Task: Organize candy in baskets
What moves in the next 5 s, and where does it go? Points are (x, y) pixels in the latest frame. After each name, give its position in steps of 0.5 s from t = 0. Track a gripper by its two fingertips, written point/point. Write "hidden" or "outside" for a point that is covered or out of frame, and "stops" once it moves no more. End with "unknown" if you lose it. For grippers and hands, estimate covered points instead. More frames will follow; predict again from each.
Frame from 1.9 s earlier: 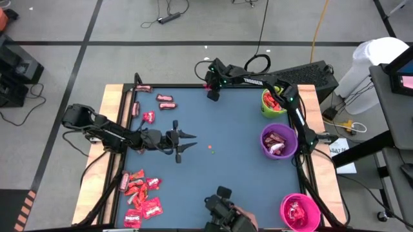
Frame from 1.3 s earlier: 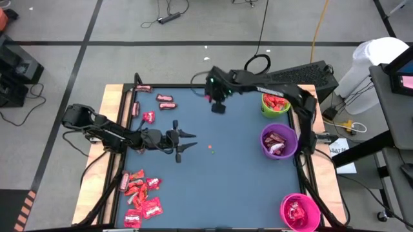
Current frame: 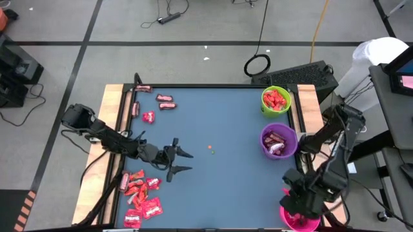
small pink candy packet: (287, 193) (290, 199) (292, 205) (295, 211) stops
small pink candy packet: (153, 184) hidden hidden hidden hidden hidden hidden hidden hidden (199, 194) (201, 193)
robot's left gripper: (193, 158)/(192, 169) (194, 160)/(192, 171) (193, 167)/(192, 178) (161, 180)/(163, 190) (153, 180)/(156, 190) (149, 180)/(151, 190) (151, 183)/(152, 188) (161, 189)/(161, 190) (178, 194)/(178, 195) (198, 196)/(198, 197) (202, 194)/(202, 196)
robot's right gripper: (293, 196)/(294, 195) (299, 211)/(305, 207) (257, 176)/(261, 166) (237, 159)/(243, 152) (233, 159)/(238, 152) (233, 159)/(238, 153) (232, 159)/(238, 153) (231, 161)/(236, 154) (226, 172)/(231, 162) (212, 191)/(213, 181) (204, 196)/(204, 187)

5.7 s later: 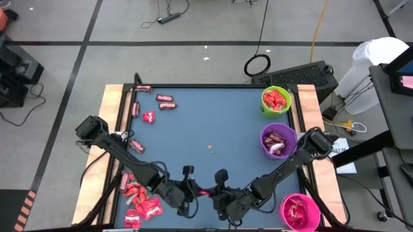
small pink candy packet: (204, 193) (225, 201) (260, 210) (288, 210) hidden (296, 209) hidden hidden hidden hidden (296, 209)
large red candy packet: (152, 208) (152, 208) (152, 208) (152, 208) (152, 208) (152, 208) (152, 208) (152, 208) hidden (179, 196) (196, 182)
robot's left gripper: (204, 191)/(204, 195) (201, 191)/(200, 201) (202, 188)/(201, 199) (203, 188)/(202, 198) (204, 187)/(203, 197) (190, 186)/(189, 197) (156, 200)/(156, 209) (150, 200)/(151, 209) (153, 206)/(153, 207) (179, 189)/(179, 190) (198, 178)/(198, 180)
robot's right gripper: (205, 192)/(205, 191) (225, 199)/(225, 198) (264, 213)/(264, 212) (305, 204)/(306, 204) (302, 206)/(307, 199) (262, 192)/(264, 179) (240, 188)/(243, 177) (234, 190)/(237, 179) (234, 189)/(237, 179) (229, 185)/(232, 175) (218, 185)/(221, 176)

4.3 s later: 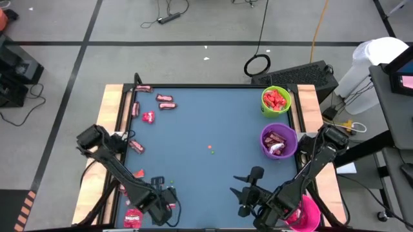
large red candy packet: (168, 205) (194, 183) (199, 180) (202, 179) (204, 183) (224, 195) (265, 207) (294, 207) (295, 206) (296, 206) hidden
robot's left gripper: (166, 200)/(166, 201) (192, 181)/(192, 182) (199, 179)/(200, 180) (201, 180)/(201, 181) (201, 181)/(201, 183) (192, 189)/(191, 197) (192, 185)/(192, 193) (192, 183)/(191, 192) (192, 180)/(192, 188) (195, 168)/(196, 177) (176, 131)/(181, 140)
robot's right gripper: (231, 187)/(234, 177) (223, 185)/(226, 176) (210, 190)/(212, 180) (203, 183)/(204, 176) (203, 180)/(203, 179) (222, 194)/(222, 193) (275, 203)/(275, 202) (310, 211)/(311, 210) (293, 210)/(298, 202) (258, 181)/(261, 170) (243, 171)/(248, 161)

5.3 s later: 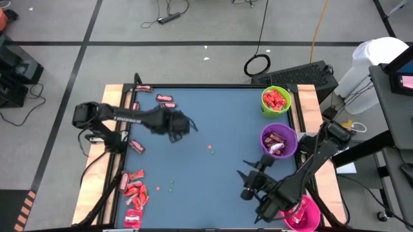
brown candy bar: (168, 106) hidden (168, 106) (170, 106) hidden (209, 144) (211, 160) (212, 176) (229, 166) (246, 155) (256, 149)
robot's left gripper: (170, 116)/(174, 125) (166, 99)/(171, 107) (165, 103)/(169, 110) (167, 105)/(169, 108) (182, 112)/(183, 113) (209, 143)/(209, 144) (213, 173)/(212, 174) (213, 175)/(212, 176) (213, 174)/(211, 178) (202, 176)/(201, 184) (204, 176)/(202, 184)
robot's right gripper: (239, 169)/(244, 161) (236, 166)/(241, 158) (236, 166)/(241, 158) (236, 167)/(241, 158) (234, 166)/(239, 158) (230, 169)/(235, 160) (217, 182)/(219, 172) (210, 179)/(212, 171) (211, 177)/(211, 174) (228, 167)/(228, 165) (268, 142)/(269, 141)

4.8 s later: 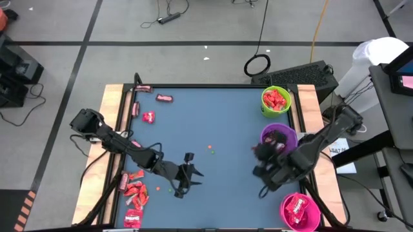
brown candy bar: (256, 149) hidden hidden hidden hidden (277, 148) stops
robot's left gripper: (204, 177)/(202, 184) (204, 175)/(203, 182) (204, 175)/(203, 182) (207, 173)/(205, 180) (182, 164)/(182, 171) (192, 165)/(191, 172) (179, 159)/(180, 170) (148, 142)/(149, 153) (140, 141)/(138, 152) (138, 143)/(135, 153) (139, 147)/(138, 152)
robot's right gripper: (255, 148)/(256, 147) (273, 141)/(274, 139) (274, 145)/(279, 138) (232, 171)/(234, 159) (222, 184)/(224, 172) stops

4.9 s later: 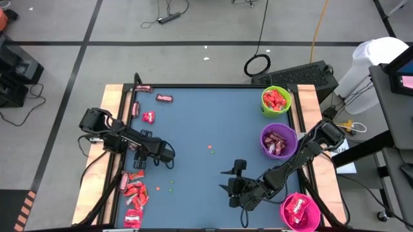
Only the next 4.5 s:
brown candy bar: (136, 146) (141, 148) hidden (205, 182) (207, 183) (210, 184) (212, 186) (227, 167) (259, 132) (272, 132)
robot's left gripper: (139, 146)/(137, 152) (145, 149)/(145, 153) (177, 158)/(177, 162) (207, 182)/(206, 186) (217, 186)/(217, 190) (217, 187)/(217, 191) (207, 182)/(205, 191) (199, 184)/(197, 192) (201, 171)/(201, 179) (202, 170)/(201, 178)
robot's right gripper: (220, 184)/(221, 173) (220, 186)/(221, 174) (222, 184)/(224, 173) (219, 185)/(222, 174) (212, 186)/(214, 174) (212, 184)/(212, 183) (212, 184)/(212, 182) (225, 166)/(225, 165) (271, 131)/(271, 130) (283, 138)/(283, 138)

